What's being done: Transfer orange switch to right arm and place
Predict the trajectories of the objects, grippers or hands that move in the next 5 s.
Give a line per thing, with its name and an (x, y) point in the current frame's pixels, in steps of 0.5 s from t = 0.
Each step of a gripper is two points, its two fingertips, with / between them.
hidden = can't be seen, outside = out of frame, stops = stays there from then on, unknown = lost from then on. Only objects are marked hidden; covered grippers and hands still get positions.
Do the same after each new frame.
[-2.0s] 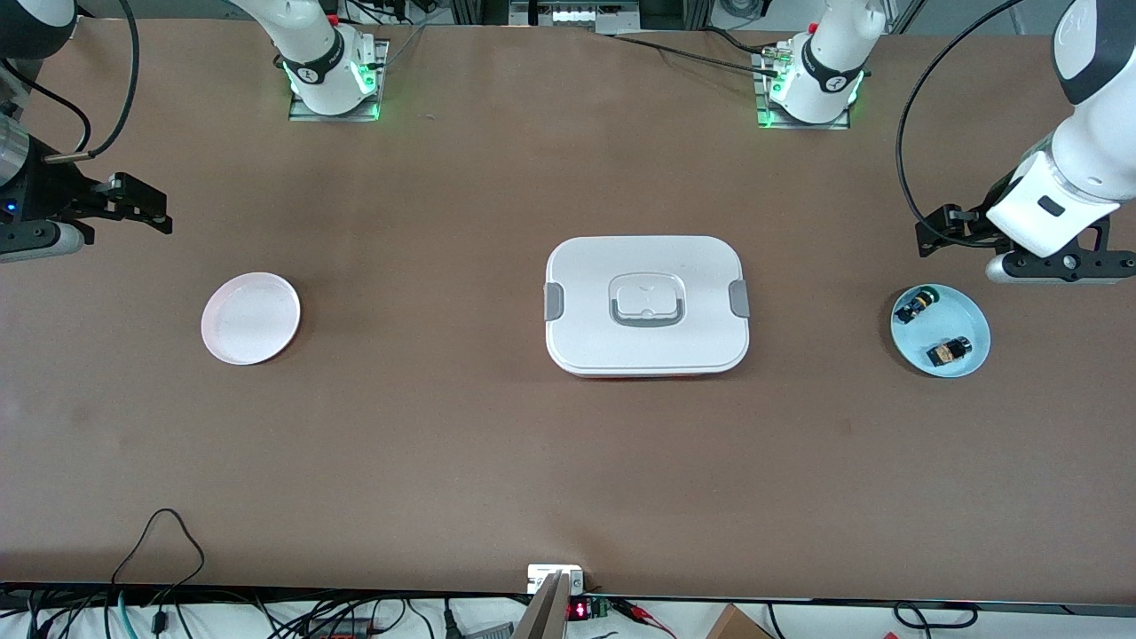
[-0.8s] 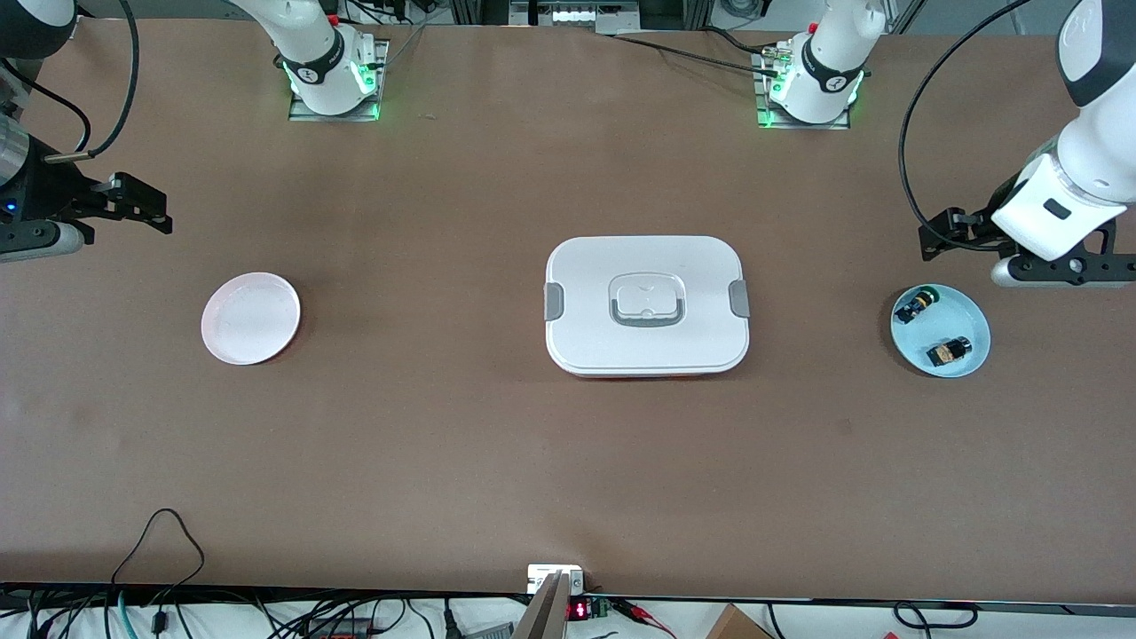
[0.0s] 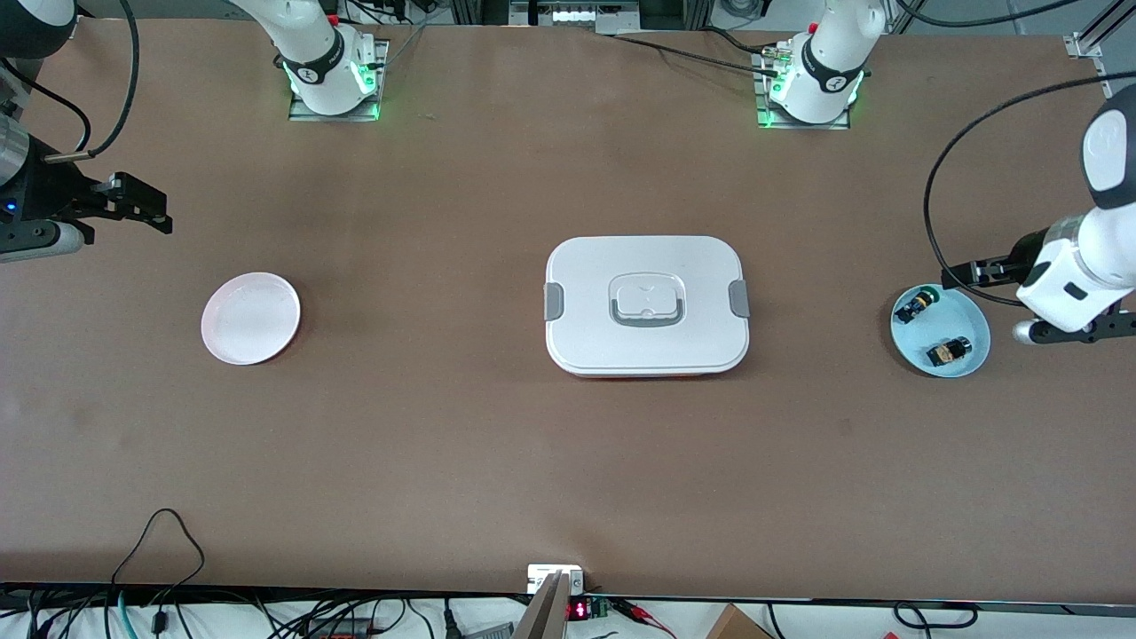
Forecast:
orange and black switch: (950, 351) (950, 351) (950, 351) (950, 351) (950, 351) (950, 351) (950, 351) (950, 351) (950, 341) (918, 322) (861, 304)
robot's left gripper: (945, 283)/(1008, 276) (967, 309)/(1020, 286) (955, 352)/(1000, 328) (939, 366)/(980, 343) (935, 364)/(973, 342) (930, 361)/(968, 340) (930, 358)/(963, 340) (934, 359)/(962, 343) (945, 346)/(977, 332) (917, 310)/(951, 298) (842, 299)/(873, 300)
robot's right gripper: (94, 237)/(166, 227) (98, 237)/(170, 227) (121, 246)/(190, 235) (145, 269)/(210, 259) (161, 265)/(226, 253) (203, 257)/(259, 243) (279, 260)/(321, 246) (359, 261)/(381, 239) (440, 259)/(441, 239) (519, 256)/(509, 240) (609, 242)/(604, 224)

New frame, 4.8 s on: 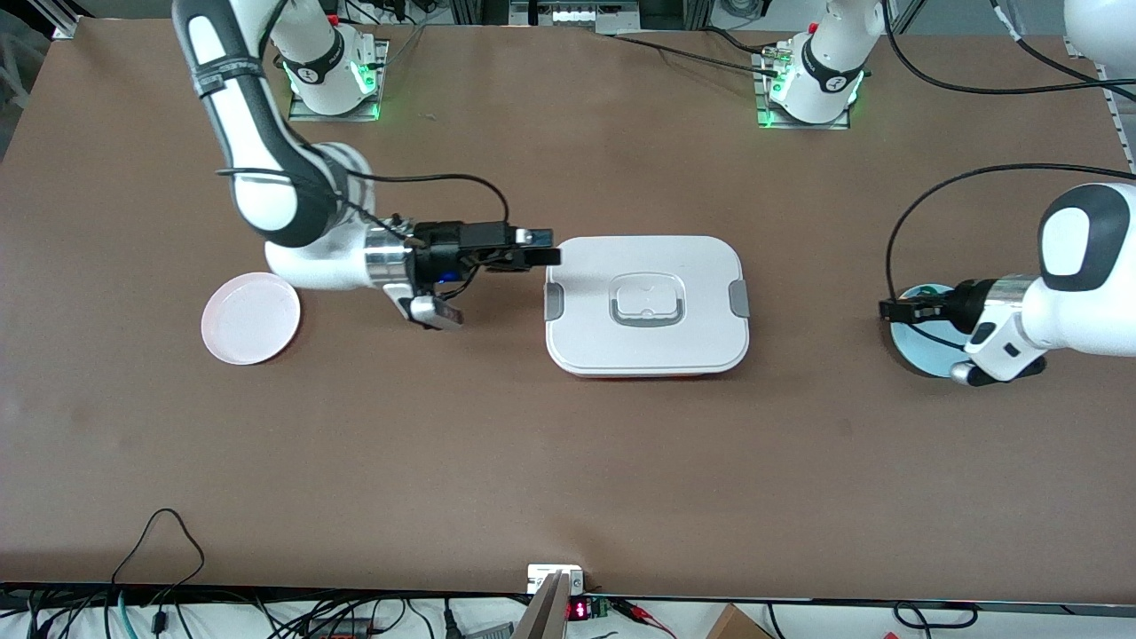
orange and black switch: (891, 311) (824, 296) (774, 292) (716, 277) (681, 260) (679, 257) (676, 258) (675, 259) (645, 283) (558, 317) (429, 313)
robot's left gripper: (881, 307)/(916, 301) (815, 286)/(835, 303) (765, 269)/(769, 309) (713, 250)/(709, 299) (678, 235)/(672, 284) (676, 230)/(669, 279) (676, 229)/(669, 278) (686, 222)/(678, 287) (708, 208)/(698, 277) (722, 210)/(722, 270) (755, 219)/(779, 262)
robot's right gripper: (564, 256)/(557, 239) (627, 245)/(624, 228) (635, 253)/(634, 236) (670, 252)/(665, 241) (683, 260)/(676, 252) (687, 259)/(680, 253) (694, 258)/(691, 254) (694, 259)/(692, 255) (668, 287)/(664, 283) (588, 325)/(588, 317) (442, 327)/(449, 318)

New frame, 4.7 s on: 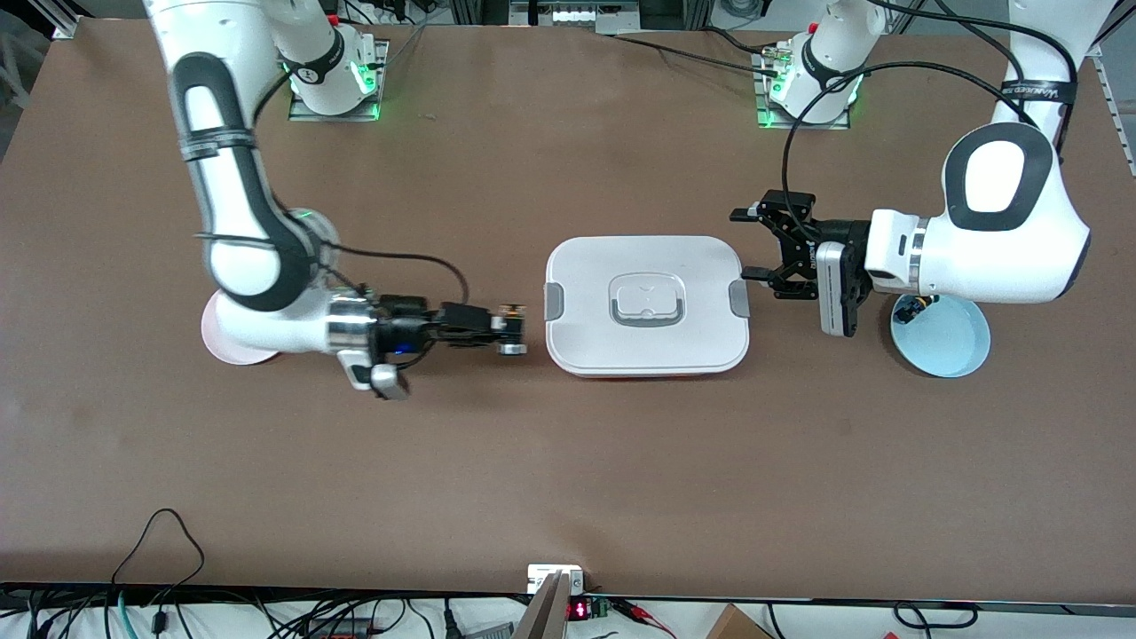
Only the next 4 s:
orange and black switch: (511, 328) (374, 302) (288, 285) (260, 294) (268, 313) stops
robot's left gripper: (731, 217)/(740, 270) (775, 218)/(808, 256) (853, 217)/(908, 246) (918, 229)/(989, 247) (926, 243)/(999, 256) (924, 237)/(996, 246) (921, 236)/(994, 245) (914, 235)/(987, 244) (908, 232)/(981, 240)
robot's right gripper: (526, 334)/(528, 327) (382, 314)/(395, 304) (261, 295)/(283, 288) (245, 307)/(266, 303) (255, 321)/(274, 318) (235, 327)/(276, 320) (182, 294)/(237, 284) (129, 246)/(193, 231) (131, 237)/(195, 228)

